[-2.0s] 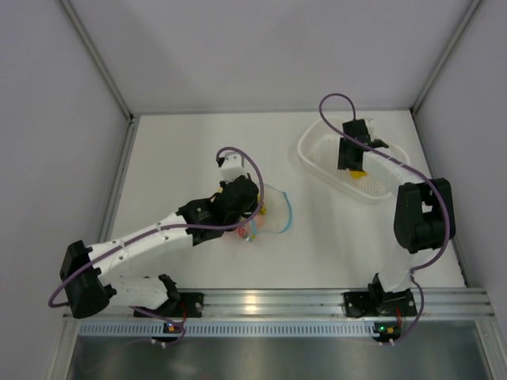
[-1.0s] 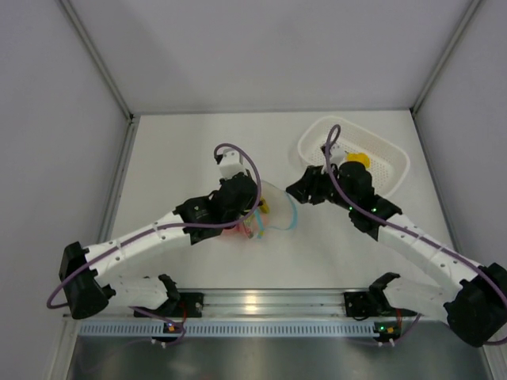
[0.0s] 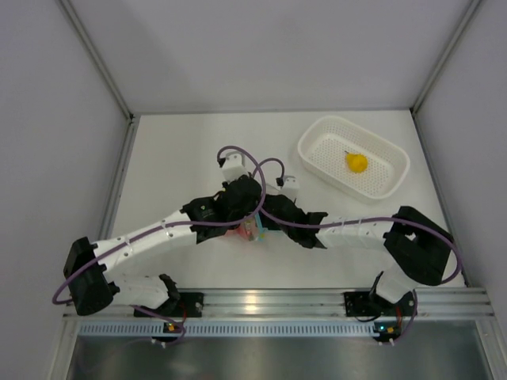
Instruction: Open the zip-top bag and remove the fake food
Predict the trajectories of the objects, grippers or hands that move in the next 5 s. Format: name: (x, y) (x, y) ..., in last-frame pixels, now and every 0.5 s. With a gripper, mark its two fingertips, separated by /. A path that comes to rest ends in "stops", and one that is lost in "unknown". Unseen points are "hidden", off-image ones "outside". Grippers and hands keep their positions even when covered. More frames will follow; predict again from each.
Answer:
clear zip-top bag with blue seal: (249, 214) (240, 218) (232, 219) (230, 219) (230, 220) (230, 221) (230, 222) (231, 221) (233, 220) (238, 219) (240, 219)
small pink toy egg: hidden hidden hidden hidden hidden hidden (262, 215) hidden (339, 166) (341, 173) (340, 176)
red toy chili pepper: (241, 229) (237, 235) (230, 238) (229, 238) hidden hidden hidden hidden (226, 237) (229, 237) (231, 236)
pink toy peach: (231, 226) hidden hidden (206, 218) (205, 218) (203, 218) (202, 218) (203, 218) (204, 218) hidden hidden
yellow toy banana bunch: (239, 201) (224, 201) (218, 200) (215, 199) (213, 199) (213, 199) (212, 199) (212, 199) (213, 199) (219, 203) (220, 204)
robot's left gripper: (259, 192)/(259, 192) (250, 204)/(250, 204) (243, 210)/(243, 210) (240, 210)/(240, 210) (237, 210)/(237, 210) (239, 211)/(239, 211) (240, 212)/(240, 212) (243, 212)/(243, 212) (245, 210)/(245, 210) (247, 205)/(247, 205) (249, 203)/(249, 203)
robot's right gripper: (256, 215)/(271, 216) (247, 221)/(262, 223) (236, 232)/(249, 230) (235, 232)/(247, 229) (231, 225)/(242, 224) (238, 226)/(249, 225) (258, 217)/(268, 215) (324, 166)/(336, 169) (332, 161)/(345, 164) (326, 160)/(343, 165) (271, 219)/(280, 214)

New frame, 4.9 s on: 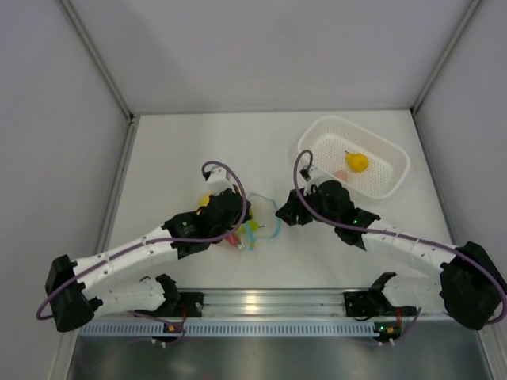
clear zip-top bag with blue seal: (240, 219) (238, 219) (235, 219) (232, 219) (238, 222) (263, 226) (280, 229) (271, 233) (268, 236) (262, 230) (256, 223)
green toy pear: (250, 226) (244, 230) hidden hidden (241, 228) (268, 228) (289, 229) (275, 241) (268, 245) (266, 242) (262, 237)
red toy chili pepper: (231, 236) (231, 237) (232, 238) (232, 239) (232, 238) (264, 238) (287, 243) (273, 256) (261, 254) (251, 246) (244, 240)
pink toy peach: hidden hidden hidden hidden (216, 237) (249, 243) (272, 249) (255, 251) (245, 248) (240, 241) (237, 234)
yellow toy banana bunch: (220, 204) (221, 203) (219, 200) (216, 199) hidden hidden (270, 228) (261, 225) (256, 223) (250, 215) (245, 207)
robot's left gripper: (248, 203)/(248, 203) (252, 205)/(252, 205) (247, 206)/(247, 206) (239, 211)/(239, 211) (249, 211)/(249, 211) (258, 188)/(258, 188) (255, 203)/(255, 203) (265, 205)/(265, 205) (268, 209)/(268, 209) (268, 209)/(268, 209) (259, 207)/(259, 207)
robot's right gripper: (277, 212)/(286, 209) (251, 227)/(262, 219) (239, 222)/(257, 215) (234, 224)/(251, 217) (240, 227)/(256, 216) (270, 198)/(293, 190) (280, 214)/(302, 204) (281, 236)/(296, 224) (267, 238)/(278, 224) (258, 243)/(269, 227) (246, 234)/(263, 215)

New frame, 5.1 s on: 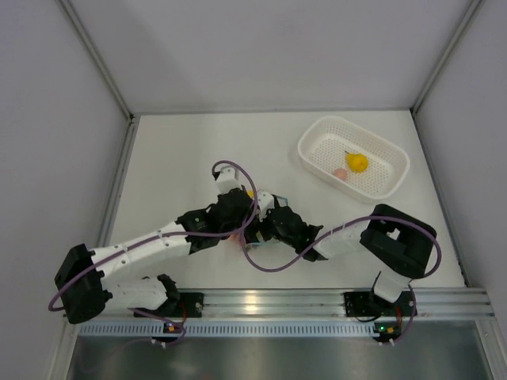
clear zip-top bag with blue seal: (255, 222) (251, 218) (248, 214) (249, 217) (252, 221) (255, 225) (261, 228) (269, 228) (271, 227) (264, 223) (257, 214)
green toy pear: (261, 236) (254, 232) (248, 229) (250, 231) (254, 236) (263, 239) hidden hidden (289, 231) (308, 208) (343, 174)
red toy chili pepper: (243, 238) hidden hidden hidden (241, 245) (243, 247) (253, 249) (264, 247) (270, 244) (262, 241) (250, 234)
pink toy peach: (237, 233) (236, 231) (234, 229) (235, 230) (236, 232) (236, 234) (242, 239) (252, 241) (257, 241) (248, 239) (237, 233)
yellow toy banana bunch: (243, 205) (240, 201) (239, 198) (243, 201) (249, 208) (256, 213) hidden hidden (262, 224) (258, 221) (254, 213)
robot's left gripper: (256, 206)/(256, 206) (253, 206)/(253, 206) (245, 201)/(245, 201) (242, 201)/(242, 201) (242, 202)/(242, 202) (241, 205)/(241, 205) (253, 211)/(253, 211) (260, 203)/(260, 203) (261, 202)/(261, 202) (252, 200)/(252, 200) (239, 187)/(239, 187)
robot's right gripper: (243, 231)/(261, 213) (242, 226)/(261, 209) (235, 223)/(255, 206) (234, 226)/(254, 208) (239, 234)/(259, 217) (242, 235)/(258, 223) (260, 243)/(278, 231) (259, 232)/(279, 221) (268, 219)/(291, 210) (268, 210)/(291, 201) (335, 155)/(361, 158)

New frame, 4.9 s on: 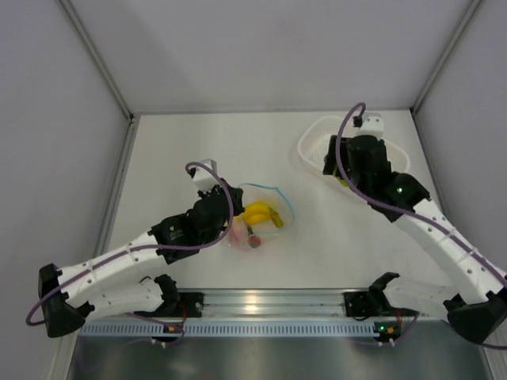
clear zip-top bag with blue seal: (257, 215) (252, 207) (253, 205) (255, 204) (252, 204) (253, 207) (253, 220) (248, 221) (247, 221) (246, 219) (246, 216)
yellow toy pear: hidden (357, 163) (360, 165) hidden (368, 165) stops
green toy pear: (342, 176) (347, 158) (339, 158) (329, 153) (328, 148) stops
red toy chili pepper: (251, 235) (244, 226) (245, 224) (247, 224) (252, 223) (252, 224) (249, 230) (253, 230) (258, 227) (277, 221) (329, 177)
pink toy peach: (238, 233) (230, 232) (231, 229) (233, 227) (236, 225) (235, 225) hidden hidden hidden (247, 226) (243, 219)
yellow toy banana bunch: (255, 214) (249, 205) (250, 203) (251, 202) (252, 201) (252, 202) (246, 205) (241, 204) stops
robot's left gripper: (240, 190)/(240, 190) (234, 179)/(234, 179) (236, 177)/(236, 177) (242, 175)/(242, 175) (246, 175)/(246, 175) (250, 181)/(250, 181) (254, 201)/(254, 201) (252, 205)/(252, 205) (251, 204)/(251, 204) (245, 199)/(245, 199) (242, 198)/(242, 198)
robot's right gripper: (327, 158)/(353, 160) (339, 150)/(360, 151) (329, 145)/(355, 145) (301, 158)/(319, 158) (267, 201)/(277, 199) (257, 209)/(268, 207) (256, 238)/(266, 235) (253, 242)/(262, 239) (261, 239)/(268, 236) (286, 244)/(293, 240) (348, 192)/(357, 193)

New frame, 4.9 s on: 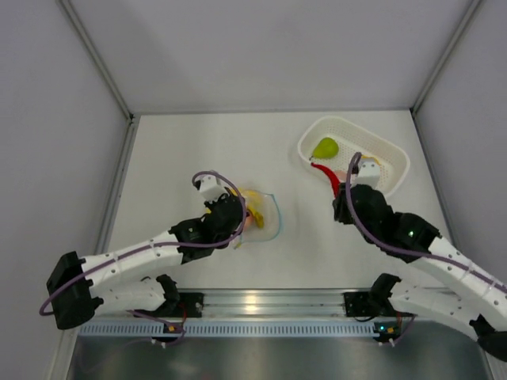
clear zip-top bag with blue seal: (246, 216) (249, 215) (256, 214) (259, 214) (258, 217) (257, 221) (253, 221) (245, 222) (241, 222) (243, 222) (252, 221)
red toy chili pepper: (329, 177) hidden (354, 169) stops
pink toy peach: (243, 219) (242, 217) (244, 222) (247, 224) (253, 225) (256, 226) (246, 229) (243, 230) stops
yellow toy banana bunch: (238, 204) (241, 206) (249, 208) (253, 210) (254, 214) (254, 218) (250, 216) (242, 213) (233, 210) stops
robot's left gripper: (242, 198)/(242, 198) (244, 196)/(244, 196) (251, 194)/(251, 194) (257, 192)/(257, 192) (260, 191)/(260, 191) (261, 192)/(261, 192) (255, 198)/(255, 198) (249, 205)/(249, 205) (239, 207)/(239, 207) (237, 203)/(237, 203) (247, 200)/(247, 200)
robot's right gripper: (335, 202)/(345, 201) (363, 173)/(374, 174) (332, 163)/(357, 168) (268, 206)/(281, 202) (263, 207)/(276, 207) (264, 205)/(279, 201) (251, 214)/(259, 213) (246, 219)/(252, 217) (235, 235)/(240, 231) (228, 235)/(233, 231) (236, 217)/(244, 216)

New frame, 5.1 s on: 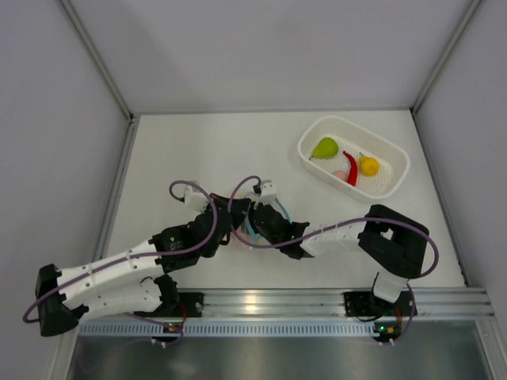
clear zip-top bag with blue seal: (253, 221) (249, 221) (243, 222) (241, 223) (243, 226) (246, 228) (246, 226) (249, 228) stops
pink toy peach: (241, 233) (240, 234) hidden hidden hidden (262, 205) hidden (348, 154) (345, 152) stops
yellow toy banana bunch: (233, 209) (231, 209) (227, 209) (230, 212) (237, 226) (241, 233) stops
robot's left gripper: (248, 200)/(248, 200) (248, 202)/(248, 202) (238, 209)/(238, 209) (236, 207)/(236, 207) (234, 207)/(234, 207) (232, 207)/(232, 207) (234, 206)/(234, 206) (241, 204)/(241, 204) (245, 202)/(245, 202) (250, 202)/(250, 202) (256, 204)/(256, 204)
robot's right gripper: (238, 216)/(246, 214) (226, 228)/(243, 221) (223, 237)/(241, 227) (234, 232)/(252, 222) (247, 218)/(266, 208) (273, 191)/(295, 185) (340, 141)/(361, 148) (340, 145)/(365, 155) (319, 147)/(340, 150) (267, 206)/(274, 199) (259, 220)/(266, 213)

